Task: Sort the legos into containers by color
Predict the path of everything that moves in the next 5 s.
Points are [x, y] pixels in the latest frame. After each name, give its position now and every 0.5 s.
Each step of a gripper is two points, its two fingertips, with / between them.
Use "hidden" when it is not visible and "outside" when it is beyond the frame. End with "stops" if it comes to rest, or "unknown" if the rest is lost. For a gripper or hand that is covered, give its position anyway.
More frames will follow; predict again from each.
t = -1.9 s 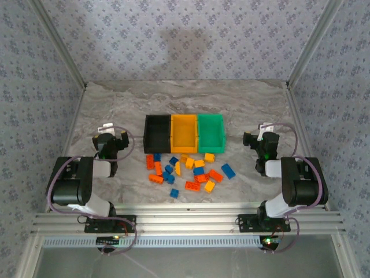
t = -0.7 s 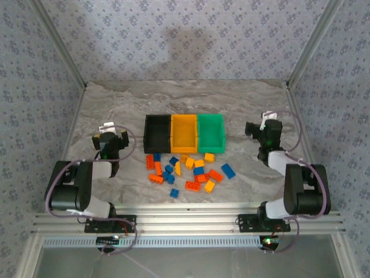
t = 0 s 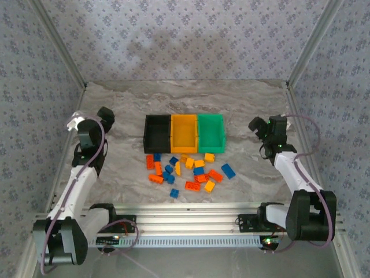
long blue lego brick: [228, 171] [229, 171] [229, 171] [229, 165] [220, 144] [211, 128] stops
red-orange lego brick: [158, 169] [158, 169] [158, 169] [158, 169] [158, 169] [158, 169] [158, 169] [158, 169] [157, 169] [169, 151] [181, 135]
red-orange lego brick: [150, 162] [150, 162] [150, 162] [150, 162] [150, 162] [150, 162] [150, 162] hidden hidden hidden [136, 159]
red-orange lego brick: [156, 179] [156, 179] [156, 179] [156, 179] [156, 179] [156, 179] [156, 179] [156, 179] [156, 179] [154, 183] [153, 186]
robot's left gripper: [90, 124]/[102, 108] [121, 136]/[137, 124] [126, 142]/[141, 130] [129, 144]/[145, 133] [129, 146]/[146, 137] [130, 154]/[147, 145] [143, 164]/[160, 160] [150, 165]/[162, 163] [157, 165]/[161, 165] [154, 160]/[156, 160] [183, 127]/[186, 127]
robot's right gripper: [257, 119]/[272, 132] [225, 151]/[244, 157] [222, 166]/[236, 167] [228, 166]/[234, 167] [216, 130]/[223, 130] [202, 120]/[214, 121] [206, 123]/[221, 124] [210, 131]/[225, 133] [212, 133]/[227, 135] [213, 132]/[228, 134] [219, 139]/[234, 142]

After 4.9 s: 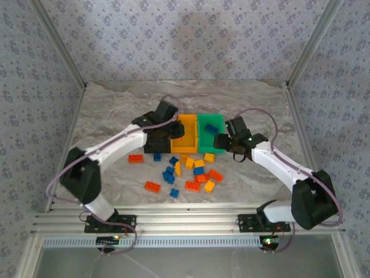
red-orange lego brick: [180, 134] [187, 138] stops
red-orange lego brick: [216, 175] [216, 175] [216, 175] [216, 175] [229, 173] [229, 173] [220, 164] [209, 153] [198, 142] [183, 141] [180, 141]
robot's left gripper: [179, 128]/[182, 128] [184, 126]/[195, 126] [164, 131]/[184, 130] [141, 152]/[161, 150] [140, 152]/[159, 149] [136, 152]/[156, 148] [135, 153]/[154, 149] [133, 153]/[152, 149] [130, 157]/[149, 152] [124, 164]/[144, 158] [142, 170]/[159, 169]
robot's right gripper: [218, 138]/[232, 141] [222, 142]/[237, 145] [214, 154]/[229, 156] [214, 170]/[228, 169] [227, 167]/[243, 169] [218, 164]/[236, 164] [220, 168]/[230, 168] [226, 165]/[233, 165] [191, 129]/[199, 129] [175, 122]/[190, 121] [184, 126]/[200, 126]

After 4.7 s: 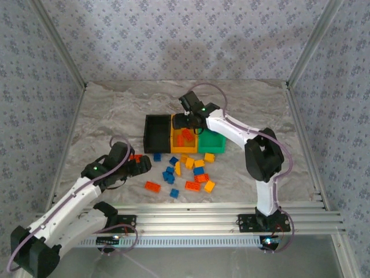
small blue lego brick: [166, 175] [166, 175] [166, 175] hidden hidden hidden hidden hidden [214, 137] stops
robot's left gripper: [126, 166]/[146, 160] [149, 170]/[163, 169] [159, 169]/[170, 169] [163, 170]/[169, 169] [157, 172]/[165, 172] [159, 175]/[164, 175] [164, 156]/[169, 156] [202, 122]/[207, 122] [208, 116]/[222, 117] [178, 125]/[197, 127] [143, 151]/[163, 150]
robot's right gripper: [176, 119]/[191, 119] [189, 130]/[205, 130] [197, 130]/[212, 132] [202, 129]/[217, 131] [202, 128]/[218, 130] [203, 128]/[218, 130] [208, 130]/[223, 133] [221, 143]/[237, 148] [223, 148]/[239, 153] [205, 162]/[221, 163] [192, 166]/[207, 165]

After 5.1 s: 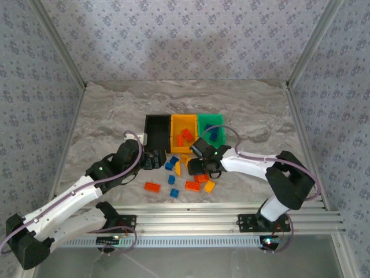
curved yellow lego brick: [177, 169] [177, 169] [177, 169] [177, 169] [177, 169] hidden [177, 169] hidden hidden hidden [155, 131]
robot's left gripper: [141, 151]/[162, 150] [139, 152]/[159, 151] [137, 152]/[157, 150] [136, 154]/[157, 152] [141, 160]/[161, 160] [132, 157]/[153, 155] [129, 159]/[150, 157] [128, 160]/[149, 157] [128, 159]/[149, 157] [125, 162]/[146, 159] [129, 167]/[150, 164]
robot's right gripper: [191, 166]/[206, 164] [194, 166]/[203, 165] [200, 150]/[209, 150] [206, 120]/[217, 122] [200, 121]/[215, 123] [174, 166]/[188, 161] [171, 165]/[181, 162] [174, 168]/[181, 166] [175, 162]/[180, 160] [156, 130]/[161, 129] [153, 122]/[167, 120]

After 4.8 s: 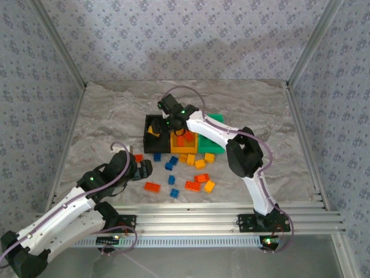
red-orange lego brick: [152, 187] hidden hidden hidden hidden [188, 137] stops
robot's left gripper: [126, 165]/[146, 162] [140, 178]/[161, 180] [142, 185]/[162, 188] [146, 184]/[159, 187] [157, 161]/[169, 164] [181, 127]/[193, 129] [181, 121]/[200, 123] [158, 147]/[178, 149] [142, 159]/[162, 158] [140, 159]/[160, 157] [130, 162]/[151, 159]
robot's right gripper: [154, 125]/[166, 123] [166, 130]/[181, 128] [181, 138]/[196, 136] [184, 135]/[200, 134] [194, 140]/[210, 139] [205, 145]/[220, 147] [206, 148]/[222, 150] [199, 166]/[214, 165] [193, 162]/[207, 160] [196, 162]/[204, 161] [177, 142]/[185, 140]

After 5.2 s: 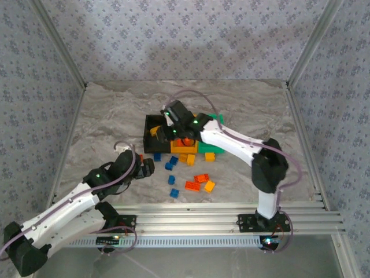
small blue lego brick: [172, 180] [172, 180] [172, 180] [171, 181] hidden hidden hidden hidden [207, 145] [207, 145] hidden
robot's left gripper: [127, 164]/[148, 160] [123, 167]/[144, 162] [147, 167]/[167, 167] [167, 172]/[178, 174] [170, 174]/[174, 175] [198, 131]/[202, 132] [208, 123]/[219, 125] [194, 121]/[213, 125] [165, 149]/[185, 152] [156, 150]/[177, 152] [140, 154]/[161, 154]
robot's right gripper: [158, 131]/[166, 129] [145, 124]/[159, 121] [173, 134]/[188, 132] [194, 139]/[210, 139] [200, 136]/[216, 137] [214, 146]/[229, 148] [217, 153]/[233, 157] [204, 171]/[220, 170] [206, 183]/[222, 181] [211, 181]/[223, 180] [211, 175]/[218, 175]

